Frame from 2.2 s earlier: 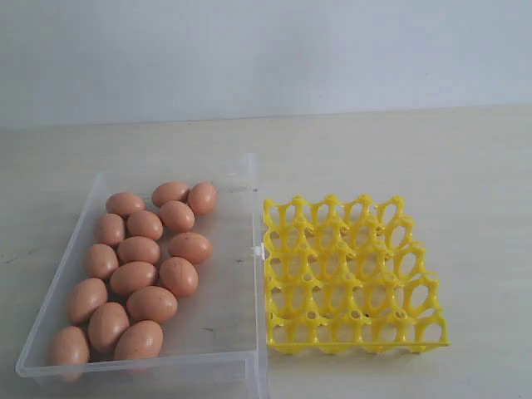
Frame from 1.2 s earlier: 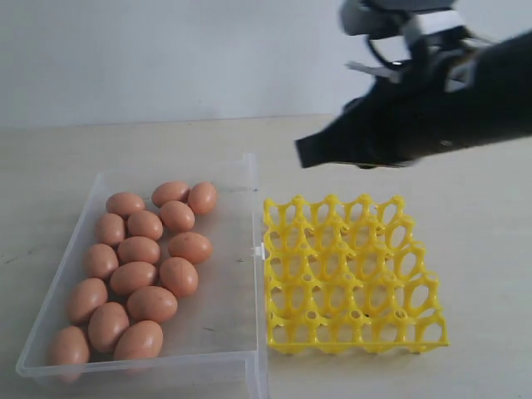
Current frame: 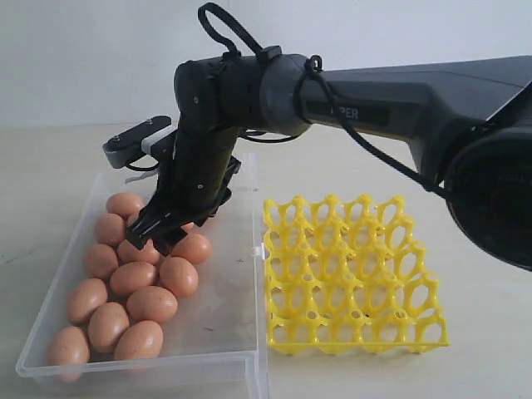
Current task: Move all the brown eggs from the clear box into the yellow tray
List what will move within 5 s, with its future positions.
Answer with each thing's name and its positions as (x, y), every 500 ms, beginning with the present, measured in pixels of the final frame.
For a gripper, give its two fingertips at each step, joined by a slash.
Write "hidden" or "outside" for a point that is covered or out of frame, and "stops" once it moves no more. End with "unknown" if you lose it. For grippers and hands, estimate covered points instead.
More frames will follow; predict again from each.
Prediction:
brown egg: (190, 248) (192, 248) (195, 243) (185, 248) (181, 245) (179, 242) (176, 239) (184, 150) (276, 159) (288, 180) (283, 194)
robot's right gripper: (161, 250)/(196, 222) (178, 254)/(201, 232) (174, 180)/(174, 179) (185, 202)/(204, 190) (159, 256)/(194, 232) (165, 257)/(195, 231) (166, 253)/(192, 231) (172, 175)/(203, 153) (267, 181)/(301, 167) (270, 204)/(301, 190) (262, 206)/(292, 192)

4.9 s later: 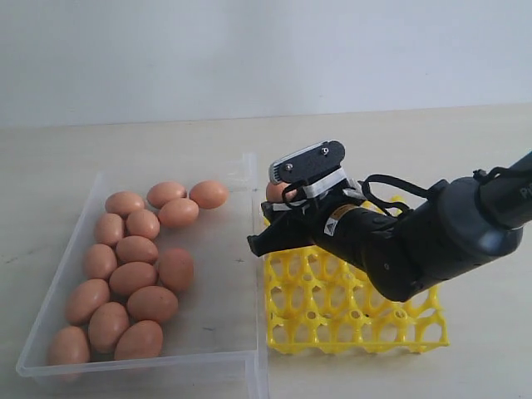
brown egg: (179, 214) (179, 214) (179, 214) (179, 214) (179, 214) (179, 214) hidden hidden hidden (245, 133) (263, 150)
brown egg: (209, 195) (209, 195) (209, 195) (209, 195) (209, 195) (209, 195) (209, 195) (209, 195) (203, 199) (192, 204) (190, 204)
robot's right gripper: (264, 208)/(294, 194) (269, 203)/(298, 190) (265, 206)/(294, 191) (261, 208)/(295, 190) (260, 171)/(295, 149) (157, 171)/(198, 149) (182, 230)/(194, 191) (175, 239)/(187, 201) (169, 232)/(182, 200) (191, 145)/(224, 122) (300, 164)/(337, 160)

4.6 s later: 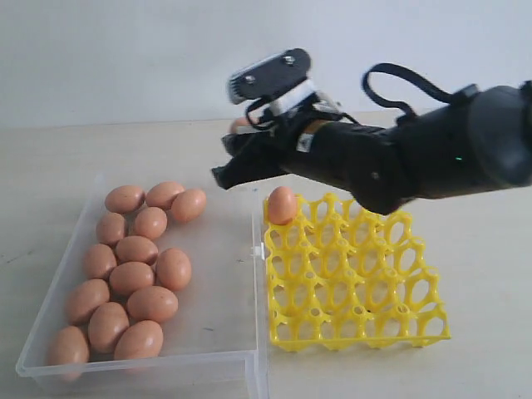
brown egg: (245, 133) (268, 154) (291, 175) (313, 195) (315, 204) stops
brown egg: (150, 224) (147, 223) (145, 223) (143, 223) (143, 223) (143, 223) (143, 223) (148, 225) hidden hidden (339, 175)
robot's right gripper: (224, 141)/(259, 122) (301, 170)/(338, 166) (297, 198)/(332, 191) (293, 196)/(328, 187) (292, 196)/(330, 186) (144, 181)/(186, 166) (118, 218)/(158, 207) (133, 231)/(165, 220) (129, 186)/(163, 174) (261, 157)/(294, 144) (333, 178)/(366, 170)

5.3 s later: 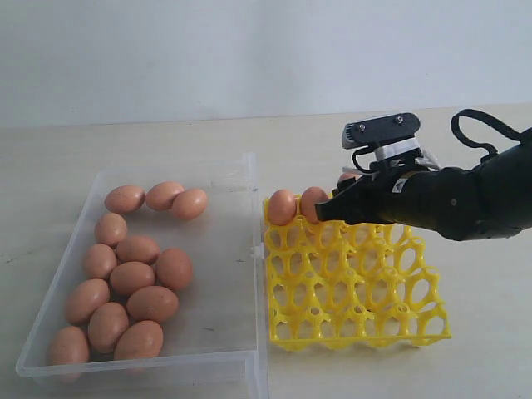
brown egg: (350, 189) (348, 192) hidden (349, 204) stops
brown egg: (190, 204) (190, 204) (190, 204) (190, 204) (190, 204) (190, 204) (194, 203) (190, 166) (252, 145) hidden hidden
robot's right gripper: (335, 197)/(367, 189) (332, 201)/(364, 191) (329, 183)/(370, 171) (214, 149)/(252, 131) (171, 200)/(207, 185) (171, 182)/(209, 184) (179, 197)/(216, 198) (177, 188)/(209, 183) (228, 140)/(260, 128) (341, 182)/(376, 174) (372, 173)/(408, 168)

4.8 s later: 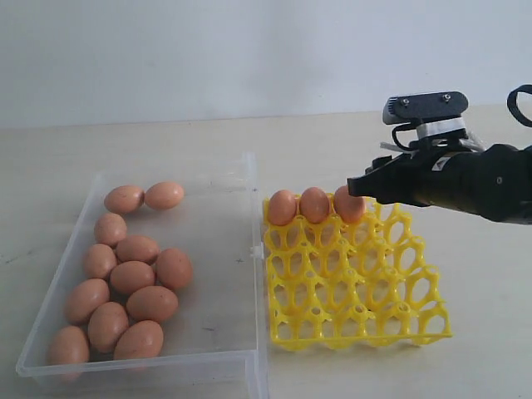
brown egg: (174, 268) (174, 268) (174, 268) (174, 268) (174, 268) (174, 268) (212, 221) (262, 192) (277, 205) (283, 215) (283, 225)
robot's right gripper: (367, 177)/(402, 171) (370, 185)/(405, 180) (363, 197)/(396, 191) (361, 159)/(403, 152) (198, 183)/(237, 171) (151, 273)/(188, 250) (158, 253)/(189, 230) (244, 209)/(277, 191) (263, 211)/(296, 195) (267, 226)/(299, 209) (260, 212)/(300, 188)

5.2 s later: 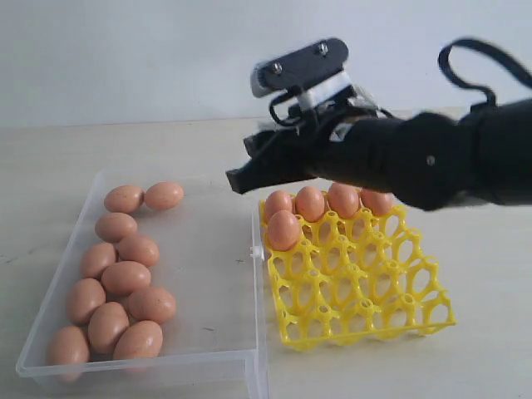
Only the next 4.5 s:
brown egg: (138, 249) (138, 249) (138, 250) (138, 253) hidden (204, 144) (299, 182) (317, 206) (317, 227) (318, 228)
robot's right gripper: (241, 145)/(273, 129) (105, 255)/(152, 223) (106, 249)/(146, 215) (122, 263)/(157, 231) (121, 259)/(148, 233) (222, 154)/(255, 134) (298, 202)/(331, 187) (304, 215)/(337, 201) (307, 209)/(326, 197) (171, 203)/(176, 199)

